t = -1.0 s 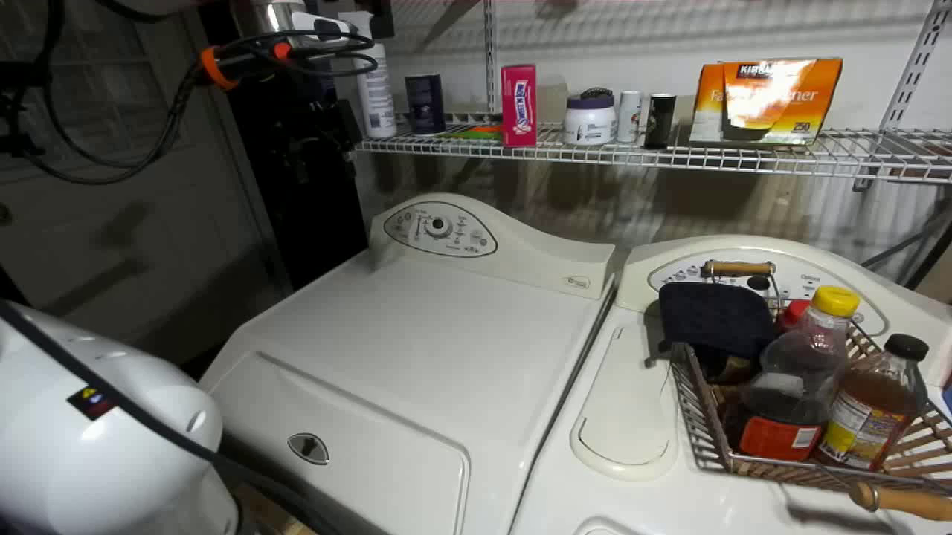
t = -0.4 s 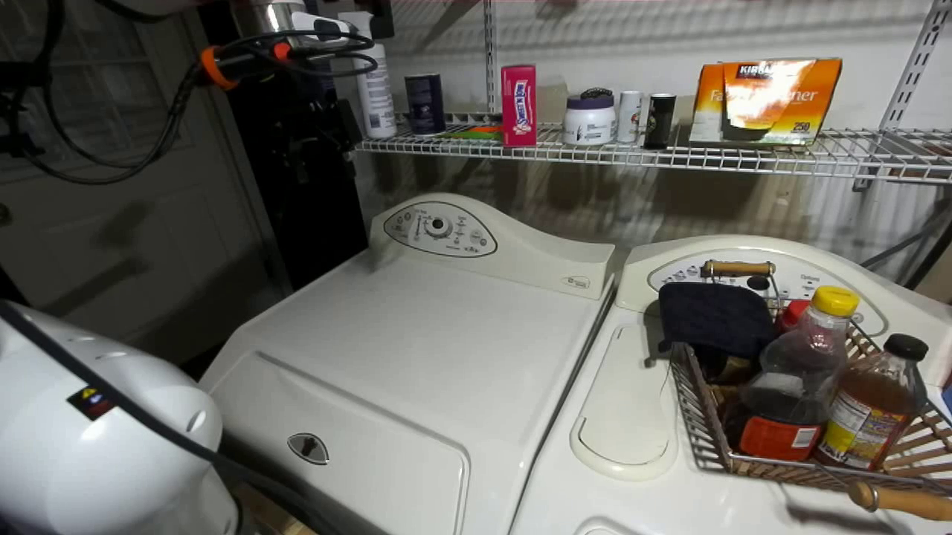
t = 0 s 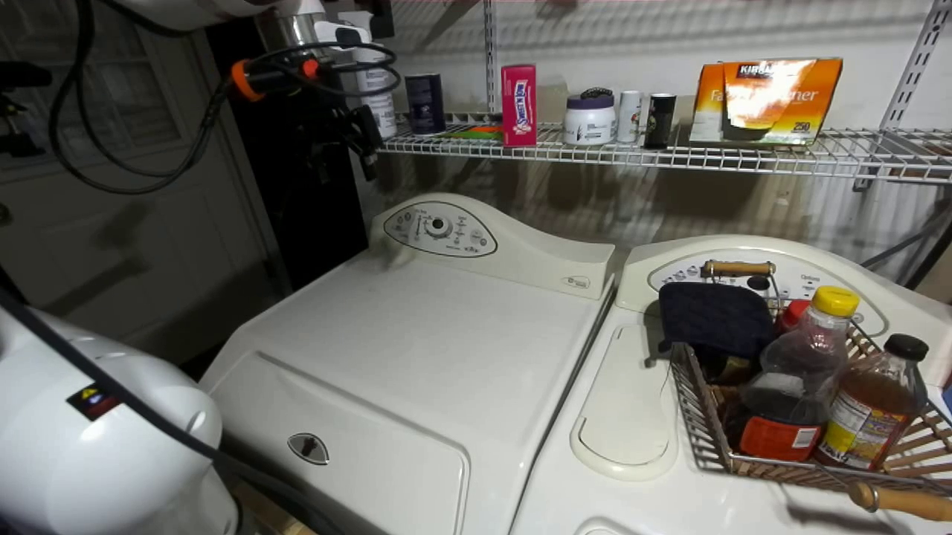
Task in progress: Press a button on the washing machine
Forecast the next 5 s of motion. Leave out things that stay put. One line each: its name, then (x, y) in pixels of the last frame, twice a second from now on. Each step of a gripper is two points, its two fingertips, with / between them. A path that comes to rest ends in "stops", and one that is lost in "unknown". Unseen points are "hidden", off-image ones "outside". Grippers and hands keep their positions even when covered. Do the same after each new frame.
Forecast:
gripper: (375, 178)/(332, 181) (428, 200)/(390, 197) (435, 227)/(421, 224) (442, 223)/(441, 223) (450, 229)/(450, 228) (450, 229)/(450, 229) (454, 235)/(454, 234) (464, 237)/(464, 237) (470, 236)/(469, 236) stops

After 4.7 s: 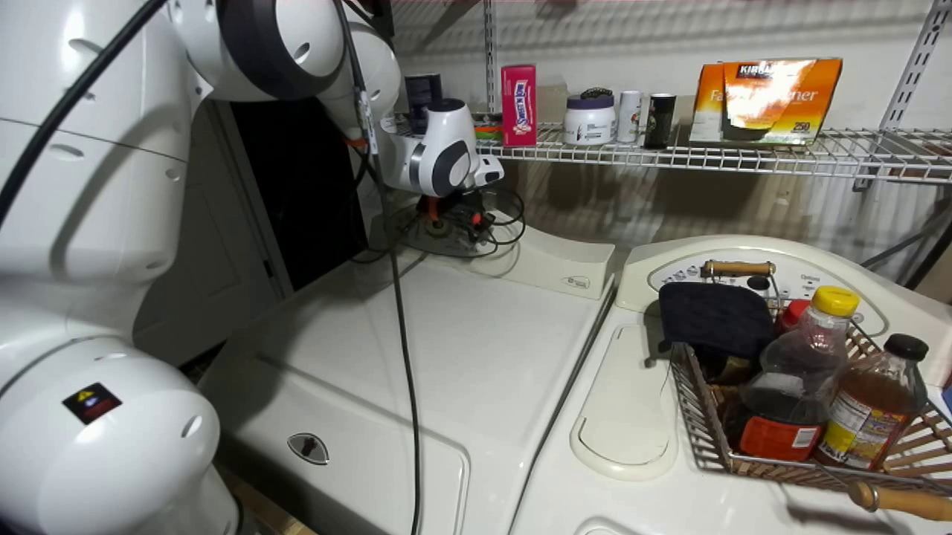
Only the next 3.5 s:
gripper: (475, 239)/(475, 239) (476, 239)/(476, 239) (476, 239)/(476, 239) (466, 247)/(463, 246) (420, 242)/(400, 234) (402, 215)/(370, 204) (388, 207)/(354, 200) (387, 208)/(353, 201)

